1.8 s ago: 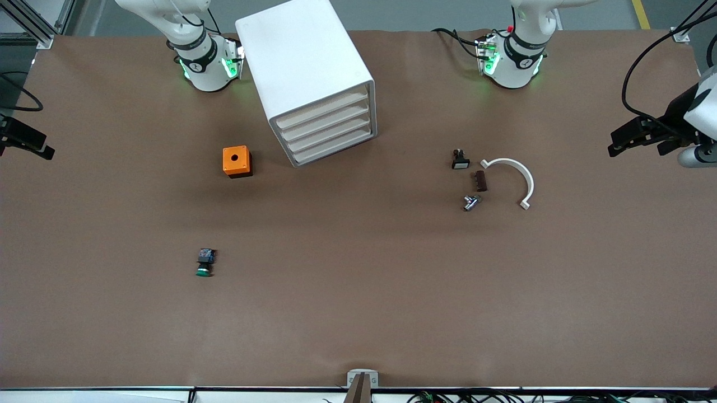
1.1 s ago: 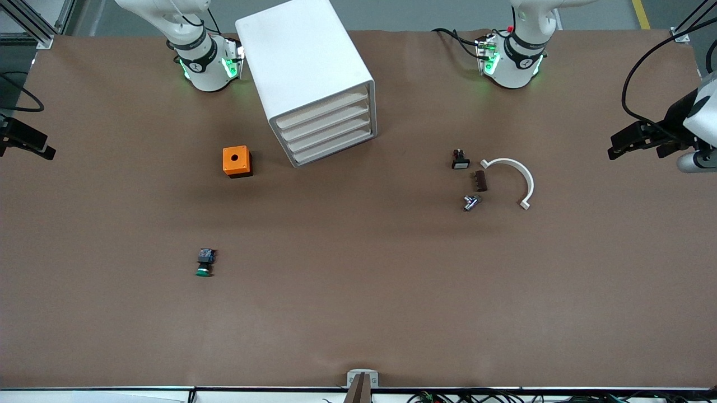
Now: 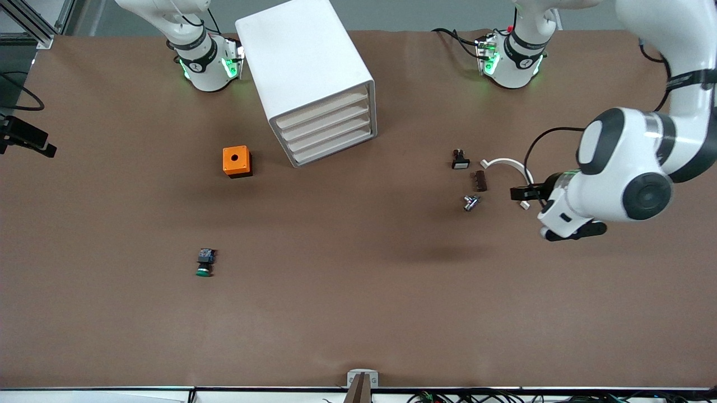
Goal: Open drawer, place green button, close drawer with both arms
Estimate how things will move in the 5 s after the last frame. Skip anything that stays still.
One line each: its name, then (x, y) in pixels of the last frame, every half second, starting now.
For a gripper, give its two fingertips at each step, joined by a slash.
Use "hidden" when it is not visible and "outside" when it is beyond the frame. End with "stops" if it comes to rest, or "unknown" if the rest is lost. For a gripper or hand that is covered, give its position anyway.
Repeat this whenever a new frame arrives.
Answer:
robot's left gripper: (515, 191)/(550, 186) (478, 190)/(511, 180) (431, 188)/(459, 173) (393, 181)/(411, 156) (375, 172)/(381, 146) (357, 149)/(358, 132) (357, 141)/(358, 129) (352, 129)/(353, 118) (351, 120)/(351, 114) (352, 122)/(352, 118) (359, 134)/(359, 131)
robot's right gripper: (6, 150)/(53, 153) (14, 153)/(59, 157) (47, 182)/(88, 184) (62, 200)/(101, 202) (115, 237)/(149, 240) (145, 245)/(176, 250) (167, 241)/(196, 246) (176, 242)/(205, 248) (181, 246)/(209, 252) (186, 249)/(213, 255) (193, 250)/(218, 257)

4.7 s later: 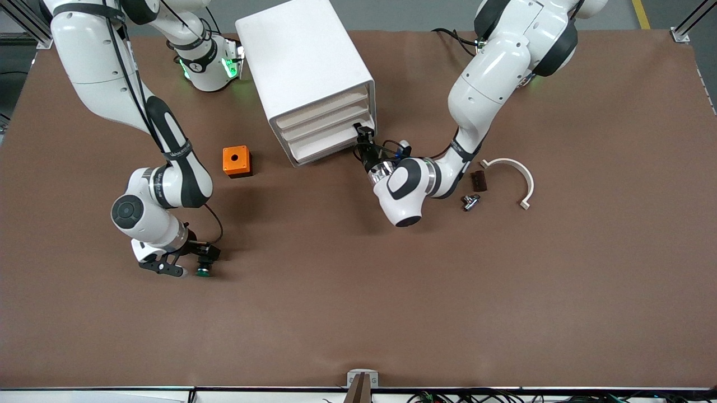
green push button: (205, 262) (205, 262) (205, 263) (210, 257) (221, 244) (241, 221) (273, 191) (307, 168) (319, 161) (325, 158) (327, 156)
white drawer: (314, 105) (319, 117) (324, 130) (329, 142) (334, 153) (337, 160) stops
robot's left gripper: (355, 126)/(355, 123) (364, 143)/(364, 139) (373, 157)/(373, 153) (373, 164)/(373, 157) (377, 195)/(380, 172) (377, 198)/(381, 174) (378, 203)/(382, 178) (376, 207)/(388, 179) (386, 213)/(403, 185) (401, 226)/(422, 200) (393, 234)/(419, 214)
robot's right gripper: (188, 250)/(214, 257) (198, 249)/(223, 257) (200, 250)/(219, 256) (203, 251)/(215, 255) (207, 239)/(219, 244) (245, 201)/(257, 210) (284, 170)/(296, 180) (310, 156)/(320, 166) (318, 152)/(327, 162) (324, 147)/(332, 158) (328, 145)/(336, 155)

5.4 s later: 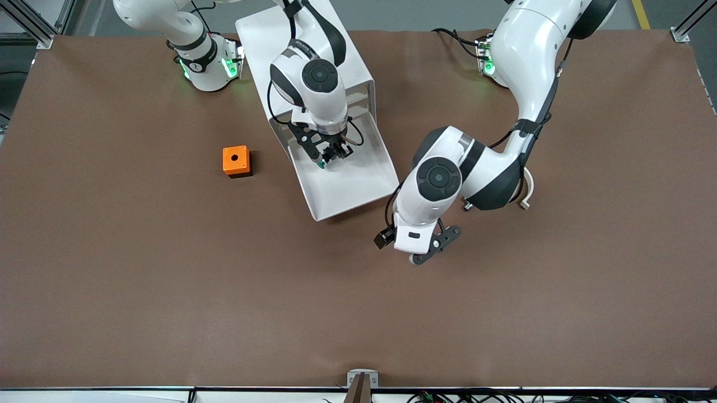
green push button: (329, 156) (331, 156) (333, 156) (333, 156) (333, 156) (332, 156) (332, 156) (331, 153) (323, 138) hidden hidden
white drawer: (337, 160) (337, 160) (337, 160) (337, 160) (337, 160) (337, 160) (337, 160) (336, 156) (328, 138) (321, 121) (314, 106)
robot's left gripper: (384, 242)/(411, 222) (379, 242)/(405, 222) (377, 244)/(401, 224) (371, 241)/(395, 221) (369, 240)/(393, 220) (357, 224)/(381, 207) (356, 218)/(380, 201) (356, 217)/(381, 201) (342, 202)/(367, 187) (327, 182)/(352, 168) (315, 166)/(339, 151)
robot's right gripper: (334, 144)/(341, 154) (338, 141)/(346, 151) (337, 141)/(347, 155) (320, 142)/(340, 164) (286, 156)/(309, 179) (237, 168)/(266, 189) (163, 166)/(198, 184) (102, 157)/(142, 168) (83, 160)/(124, 166) (78, 163)/(120, 166) (65, 167)/(107, 170)

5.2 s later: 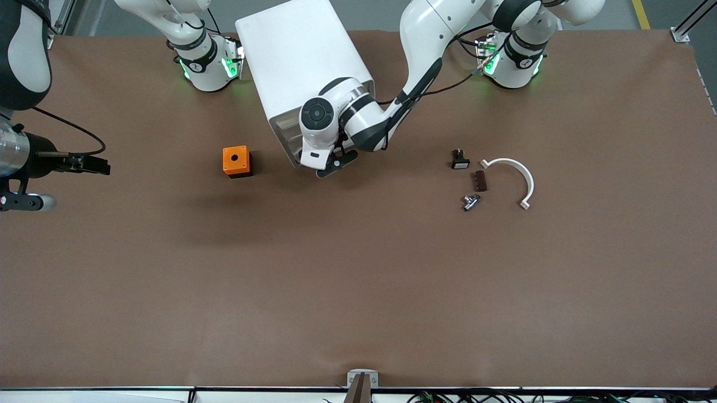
robot's left gripper: (311, 158)/(335, 144) (311, 157)/(334, 143) (321, 184)/(344, 167) (347, 216)/(368, 193) (386, 240)/(404, 212) (431, 236)/(453, 209) (523, 181)/(560, 169) (562, 152)/(601, 147) (571, 149)/(612, 145) (584, 159)/(626, 156) (599, 154)/(643, 151)
robot's right gripper: (65, 167)/(107, 170) (65, 167)/(107, 170) (59, 167)/(101, 169) (54, 169)/(97, 169) (40, 170)/(85, 169) (38, 160)/(84, 159) (27, 142)/(72, 148) (22, 136)/(61, 142) (29, 139)/(73, 144) (18, 139)/(65, 142) (17, 136)/(64, 138)

